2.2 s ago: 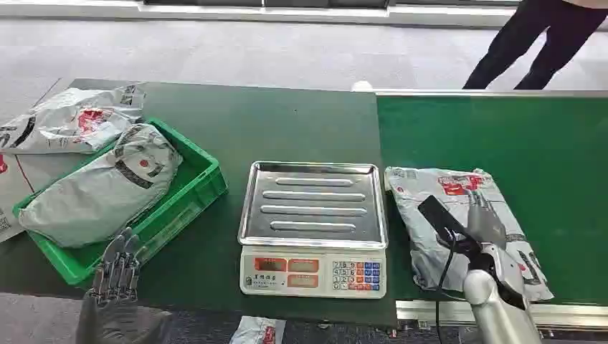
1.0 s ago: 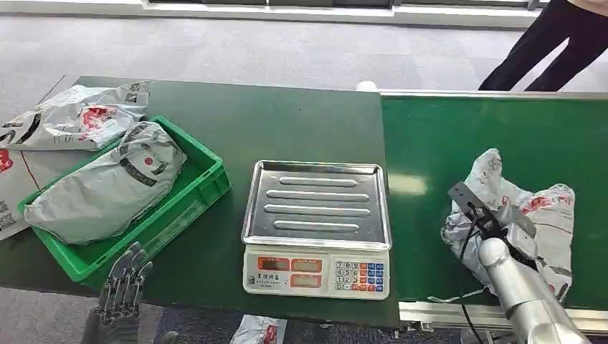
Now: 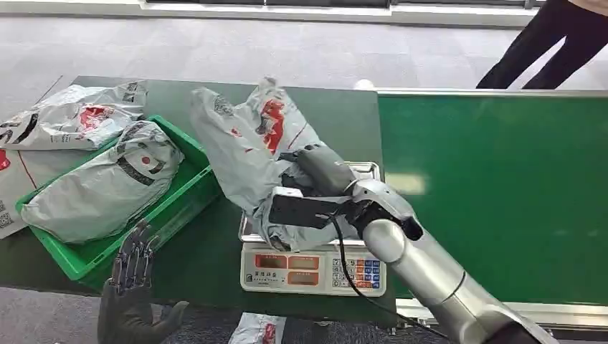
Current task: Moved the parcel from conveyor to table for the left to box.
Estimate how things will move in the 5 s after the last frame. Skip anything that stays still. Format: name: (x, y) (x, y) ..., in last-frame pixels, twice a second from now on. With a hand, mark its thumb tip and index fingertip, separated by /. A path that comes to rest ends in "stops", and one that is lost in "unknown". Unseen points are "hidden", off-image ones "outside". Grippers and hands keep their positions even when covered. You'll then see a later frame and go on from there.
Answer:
grey plastic parcel with red print: (267, 166) (272, 186) (273, 186) (280, 189) stops
left robot hand: (184, 303)/(156, 239) (182, 303)/(155, 242) (182, 304)/(154, 243) (181, 304)/(150, 244) (180, 304)/(149, 244) (180, 304)/(150, 244) (180, 304)/(150, 244) (180, 304)/(150, 244) (182, 275)/(149, 213) (184, 246)/(148, 182) (188, 243)/(150, 180)
right robot hand: (283, 179)/(284, 155) (270, 189)/(266, 168) (270, 190)/(265, 170) (272, 193)/(268, 171) (273, 193)/(269, 172) (273, 193)/(269, 172) (273, 193)/(269, 172) (267, 196)/(266, 172) (340, 216)/(357, 176) (415, 235)/(449, 181) (449, 243)/(505, 201)

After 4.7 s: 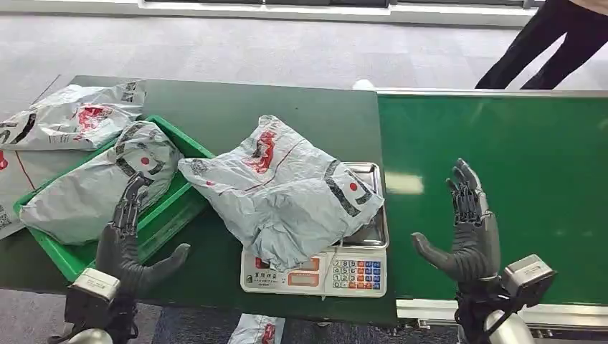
grey plastic parcel with red print: (282, 193) (282, 193) (282, 193) (282, 193) (282, 193) (282, 193) (282, 193) (282, 193) (280, 192) (275, 188) (269, 185)
left robot hand: (186, 247)/(149, 182) (189, 241)/(150, 179) (203, 235)/(166, 172) (244, 214)/(232, 152) (271, 203)/(271, 142) (317, 209)/(316, 150) (330, 213)/(331, 155) (333, 215)/(335, 159) (333, 216)/(335, 166) (326, 216)/(326, 176) (319, 215)/(318, 187)
right robot hand: (415, 237)/(449, 181) (471, 247)/(542, 215) (497, 251)/(578, 232) (495, 243)/(572, 224) (489, 237)/(566, 218) (482, 229)/(559, 208) (480, 226)/(557, 205) (480, 226)/(556, 204) (475, 224)/(548, 200) (462, 220)/(530, 193) (449, 217)/(511, 185)

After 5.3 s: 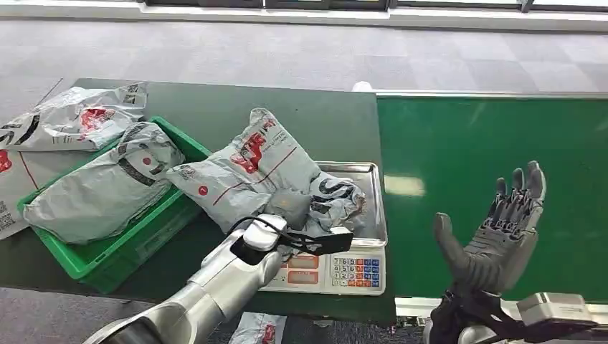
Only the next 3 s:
grey plastic parcel with red print: (266, 183) (218, 175) (171, 168) (123, 160) (124, 164) (124, 166) (127, 174)
left robot hand: (315, 215)/(313, 193) (259, 191)/(252, 171) (202, 167)/(191, 149) (145, 143)/(130, 127) (147, 146)/(134, 132) (147, 148)/(135, 134) (154, 159)/(130, 130)
right robot hand: (441, 215)/(501, 181) (436, 225)/(496, 188) (432, 234)/(492, 196) (427, 244)/(487, 204) (427, 243)/(488, 204) (427, 242)/(488, 204) (424, 243)/(483, 204)

